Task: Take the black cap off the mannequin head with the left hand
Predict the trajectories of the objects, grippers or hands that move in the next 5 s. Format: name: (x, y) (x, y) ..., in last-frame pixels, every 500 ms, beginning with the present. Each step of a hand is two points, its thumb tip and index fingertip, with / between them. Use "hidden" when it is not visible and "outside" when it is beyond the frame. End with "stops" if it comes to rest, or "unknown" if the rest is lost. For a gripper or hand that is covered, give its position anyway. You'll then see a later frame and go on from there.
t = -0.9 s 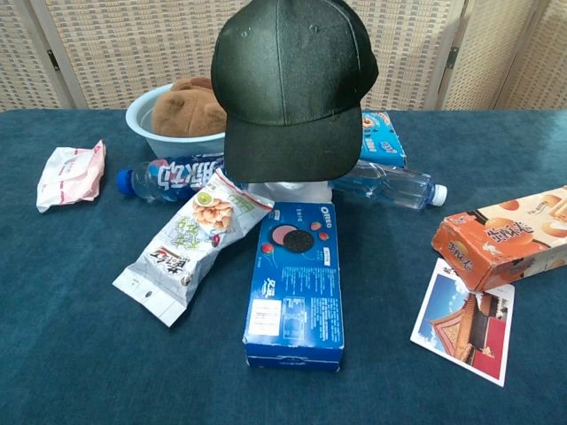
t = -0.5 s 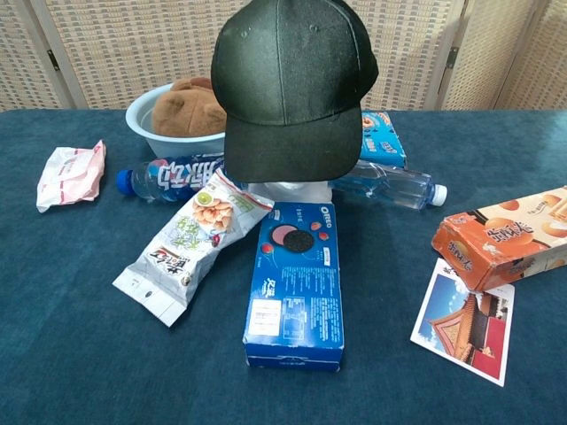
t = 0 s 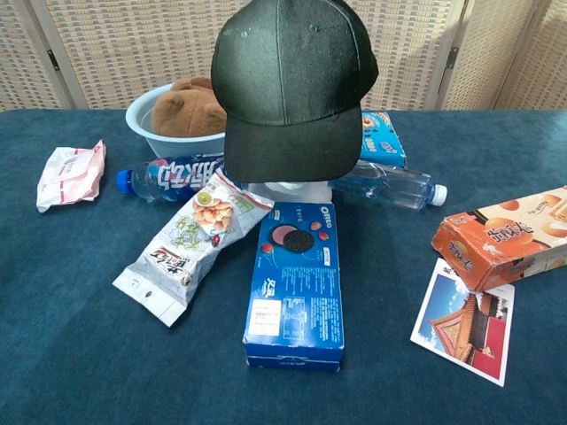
black baseball cap: (293, 89) (293, 89) (293, 89) (293, 89) (293, 89) (293, 89) (293, 88) (291, 86) (290, 77) (293, 63) (294, 31)
five-fingered robot hand: outside (23, 226)/(94, 135) (141, 223)/(199, 152) (214, 219)/(266, 155) (256, 208)/(303, 145) (275, 196)/(313, 139) (281, 187)/(310, 138) (284, 175)/(301, 143) (273, 151)/(278, 129) (283, 121)/(281, 104) (291, 40)/(279, 28)

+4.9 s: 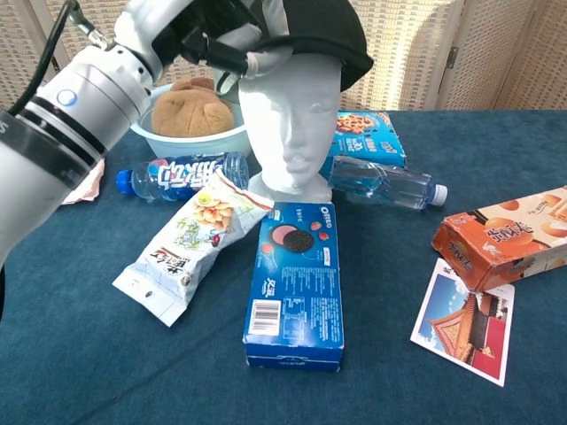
black baseball cap: (291, 34) (303, 19) (292, 4) (217, 0) (127, 2) (59, 28) (19, 68) (38, 126) (59, 155) (59, 169) (51, 193)
five-fingered robot hand: (291, 50)/(279, 35) (291, 0)/(276, 0) outside outside outside outside outside outside (26, 158)/(17, 146) (32, 207)/(30, 194) (21, 251)/(47, 216)

